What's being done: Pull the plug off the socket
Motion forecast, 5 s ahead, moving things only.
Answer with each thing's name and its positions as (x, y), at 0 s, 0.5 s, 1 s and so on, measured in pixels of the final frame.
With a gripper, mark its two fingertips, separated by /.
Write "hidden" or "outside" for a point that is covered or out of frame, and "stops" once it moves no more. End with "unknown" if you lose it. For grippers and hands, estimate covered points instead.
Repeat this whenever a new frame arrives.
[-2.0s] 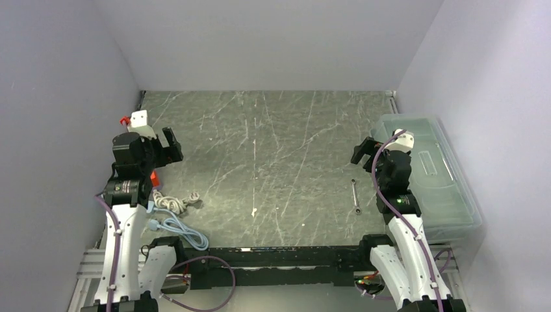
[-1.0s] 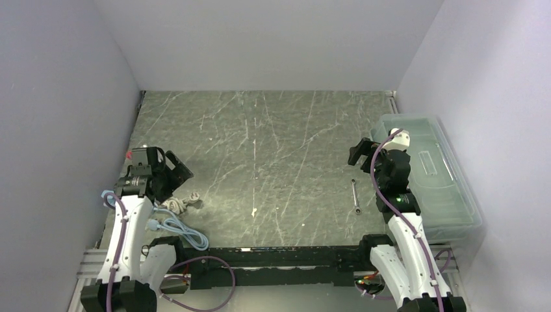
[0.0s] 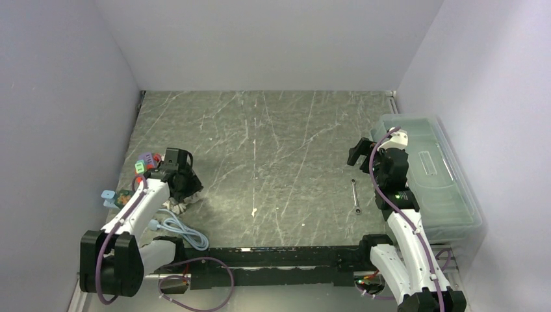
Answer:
purple power strip: (150, 170) (150, 170) (150, 170) (152, 171) hidden (231, 149) (237, 146) hidden (238, 146) stops
red cube adapter: (148, 178) (148, 178) (148, 178) (152, 173) hidden (244, 146) (249, 144) hidden (249, 144) stops
teal plug: (145, 164) (145, 164) (145, 164) (145, 164) hidden (229, 147) (234, 140) hidden (234, 140) stops
light green plug: (139, 167) (139, 167) (140, 167) (152, 165) (192, 153) (240, 139) (248, 134) stops
coiled white power cord: (176, 203) (176, 203) (177, 203) (191, 197) (233, 178) (275, 167) hidden (279, 167) stops
robot's left gripper: (183, 200)/(199, 190) (187, 200)/(200, 193) (189, 200)/(200, 195) (204, 194)/(213, 190) (238, 176)/(245, 174) (291, 168)/(299, 168) (287, 174)/(309, 175) (244, 156)/(268, 154) (195, 128)/(216, 118) (192, 134)/(212, 124) (190, 133)/(209, 122)
robot's right gripper: (352, 149)/(376, 156) (352, 150)/(376, 156) (352, 150)/(376, 156) (351, 150)/(376, 156) (351, 150)/(376, 156) (351, 150)/(375, 156) (345, 149)/(369, 154) (324, 137)/(345, 135) (265, 146)/(280, 133) (246, 150)/(259, 137) (240, 150)/(253, 135)

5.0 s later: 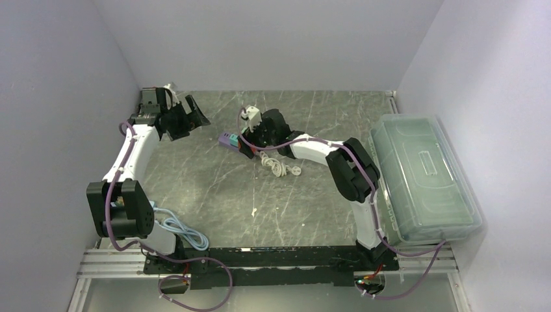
purple power strip: (238, 146) (238, 146) (246, 164) (251, 159) (252, 156) (252, 155) (252, 156) (253, 166) stops
red cube adapter: (249, 144) (248, 146) (257, 165) (263, 164) (264, 162) (263, 161) (263, 162) (264, 173) (263, 176) stops
teal plug: (234, 140) (234, 140) (244, 159) (252, 155) (254, 152) (253, 151) (254, 152) (255, 161) (254, 164) stops
light green plug: (248, 134) (246, 135) (256, 156) (269, 157) (271, 156) (271, 155) (272, 155) hidden (275, 172) (279, 175) (280, 175)
coiled white power cord: (279, 167) (280, 167) (284, 180) (289, 185) (291, 185) stops
robot's left gripper: (190, 133)/(209, 122) (192, 133)/(211, 123) (203, 138)/(219, 127) (223, 149)/(236, 137) (238, 146)/(245, 137) (243, 146)/(247, 141) (244, 147)/(247, 143) (242, 156)/(246, 153) stops
robot's right gripper: (240, 151)/(253, 136) (243, 151)/(252, 141) (253, 171)/(264, 160) (260, 167)/(273, 158) (258, 168)/(271, 158) (257, 166)/(271, 157) (255, 168)/(273, 157) (267, 164)/(286, 152) (266, 162)/(279, 151) (256, 170)/(266, 161) (253, 171)/(262, 164)

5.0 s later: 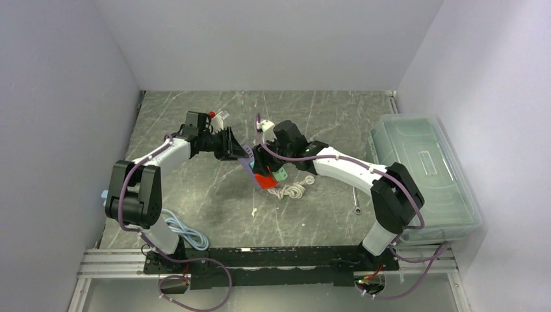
purple power strip: (256, 168) (256, 168) (255, 167) (255, 167) (254, 168) (251, 168) (250, 165) (250, 163) (250, 163) (249, 163) (243, 167)
teal plug: (257, 165) (257, 165) (258, 164) (258, 164) (258, 163) (269, 151) (316, 141) (335, 165) stops
light green plug: (280, 175) (280, 175) (280, 175) (280, 175) (279, 176) (277, 175) (275, 173) (275, 172) (275, 172) (275, 172) (268, 172)
coiled white power cord: (293, 189) (293, 189) (293, 189) (292, 189) (290, 189) (288, 190) (288, 190) (289, 190) (289, 190) (289, 190) (280, 190)
robot's left gripper: (244, 158)/(249, 156) (244, 158)/(248, 156) (245, 157)/(249, 155) (244, 157)/(248, 156) (242, 158)/(247, 156) (240, 159)/(245, 157) (240, 154)/(244, 152) (240, 152)/(244, 151) (240, 152)/(244, 151) (240, 152)/(244, 151) (233, 155)/(238, 153)
robot's right gripper: (253, 171)/(262, 164) (254, 170)/(259, 166) (258, 167)/(262, 163) (257, 167)/(262, 164) (257, 168)/(261, 164) (267, 155)/(273, 151) (321, 148)/(329, 148) (334, 164)/(341, 163) (327, 161)/(343, 161) (321, 158)/(342, 158) (297, 152)/(314, 148)

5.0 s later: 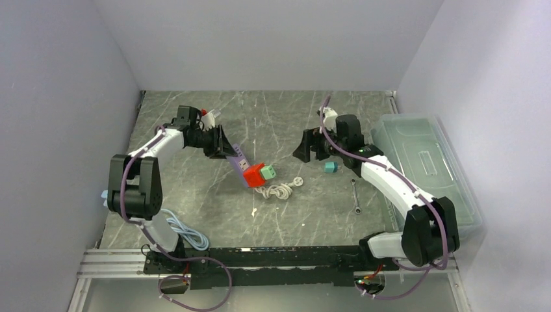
robot's right gripper: (294, 154)/(310, 149) (272, 174)/(283, 166) (266, 176)/(274, 170) (263, 175)/(269, 171) (261, 177)/(265, 173) stops

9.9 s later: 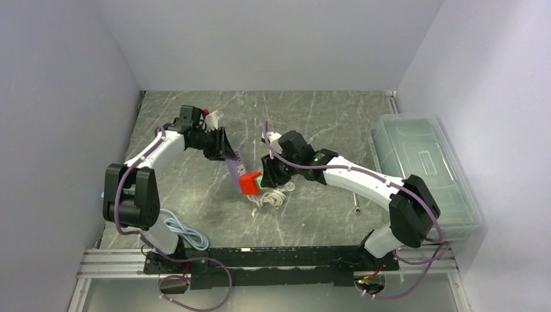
purple power strip: (240, 172) (239, 172) (238, 170) (236, 169) (235, 162) (234, 161) (234, 162) (234, 163) (238, 164) (242, 165) (248, 168)
red cube adapter: (251, 184) (251, 184) (250, 182) (249, 179) (249, 172) (248, 172) (248, 172) (247, 173) (250, 175) (255, 177) (259, 180)
light green plug: (263, 181) (263, 181) (265, 181) (273, 176) (317, 161) hidden hidden (336, 189) (336, 189) (336, 189) hidden
robot's left gripper: (231, 159)/(236, 157) (232, 158)/(237, 157) (230, 157)/(236, 156) (227, 155)/(233, 154) (226, 148)/(231, 147) (225, 148)/(230, 147) (225, 149)/(231, 148) (225, 150)/(231, 149) (229, 150)/(234, 149) (233, 150)/(239, 150) (240, 153)/(245, 154)
robot's right gripper: (262, 185)/(267, 182) (262, 185)/(267, 182) (264, 185)/(269, 181) (271, 179)/(276, 175) (319, 168)/(325, 168) (336, 178)/(343, 180) (336, 177)/(343, 178) (331, 173)/(348, 178) (322, 161)/(340, 163) (283, 173)/(299, 165) (262, 186)/(278, 177)

